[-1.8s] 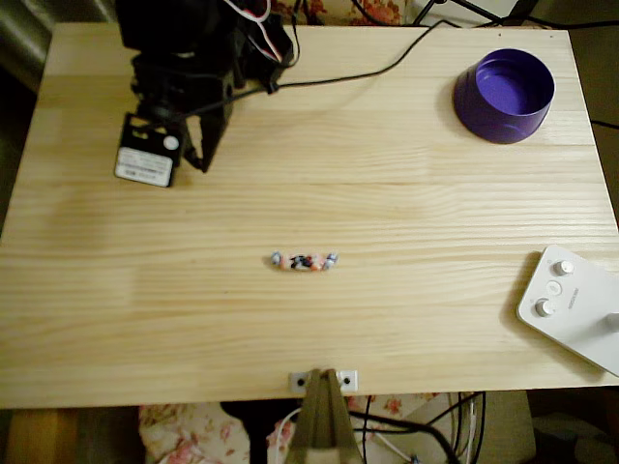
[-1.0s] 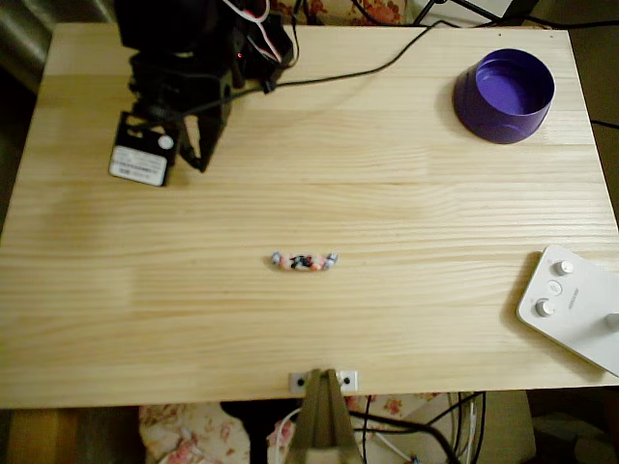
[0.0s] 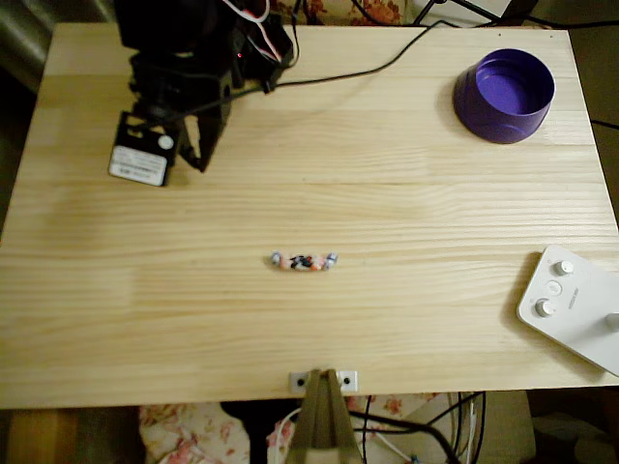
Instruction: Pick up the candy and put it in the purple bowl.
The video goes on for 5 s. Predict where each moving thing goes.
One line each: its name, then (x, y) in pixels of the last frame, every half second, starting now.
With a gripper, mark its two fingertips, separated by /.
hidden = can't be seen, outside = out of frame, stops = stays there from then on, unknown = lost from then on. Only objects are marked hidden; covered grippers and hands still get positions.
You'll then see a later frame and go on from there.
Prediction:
gripper: (202, 172)/(202, 172) (202, 172)/(202, 172) (202, 172)/(202, 172) (202, 172)/(202, 172) (202, 172)/(202, 172) (202, 172)/(202, 172) (201, 172)/(201, 172) (200, 169)/(200, 169) (176, 174)/(176, 174) (184, 199)/(184, 199) (223, 206)/(223, 206)

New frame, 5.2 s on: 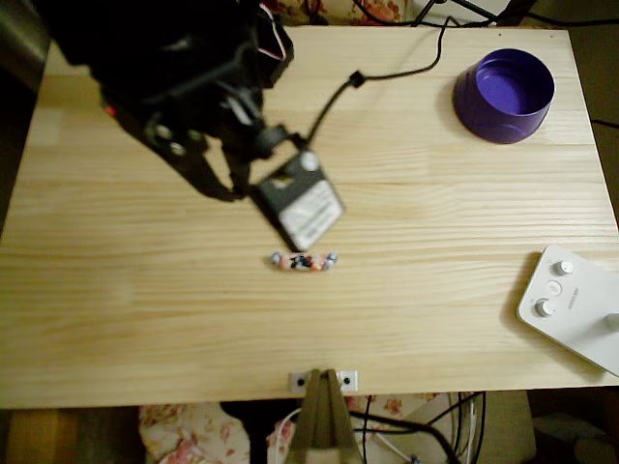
gripper: (236, 202)/(236, 202) (266, 216)/(265, 217) (298, 214)/(284, 233) (309, 226)/(289, 252) (316, 232)/(297, 257) (306, 241)/(293, 268) (302, 244)/(289, 273) (303, 244)/(291, 272) (303, 248)/(293, 277) (302, 256)/(294, 280) (302, 256)/(297, 268)

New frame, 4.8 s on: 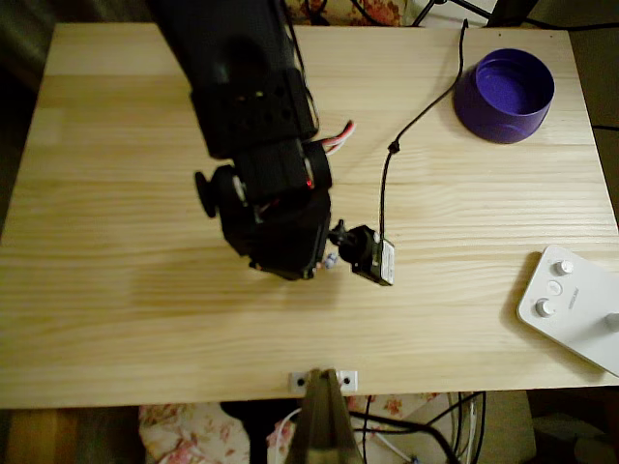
wrapped candy: (304, 261) (302, 261) (306, 249) (310, 236) (342, 195) (408, 102) (471, 8) (512, 6) (546, 12) (552, 31) (546, 50)
gripper: (302, 256)/(296, 271) (302, 257)/(297, 268) (299, 250)/(294, 260) (302, 234)/(296, 245) (341, 194)/(335, 205) (404, 99)/(400, 111) outside/(473, 10) outside outside/(554, 11) (560, 18)/(562, 29) (556, 36)/(558, 47)

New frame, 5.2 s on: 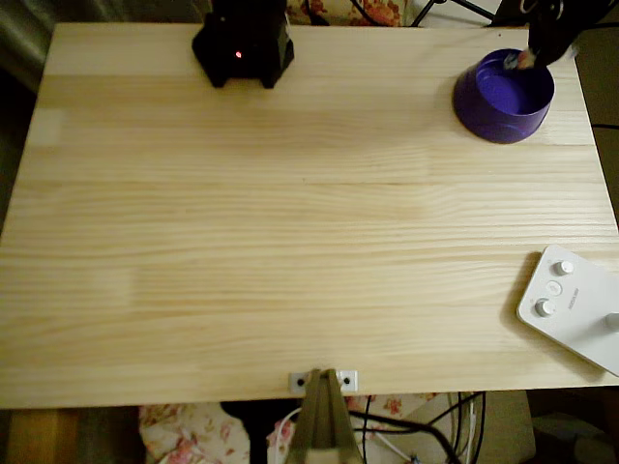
wrapped candy: (541, 57) (511, 99) (507, 95) stops
gripper: (552, 43)/(554, 53) (545, 44)/(548, 59) (530, 59)/(531, 73) (488, 62)/(488, 62) (351, 121)/(351, 121) (245, 158)/(245, 158) (204, 166)/(204, 166) stops

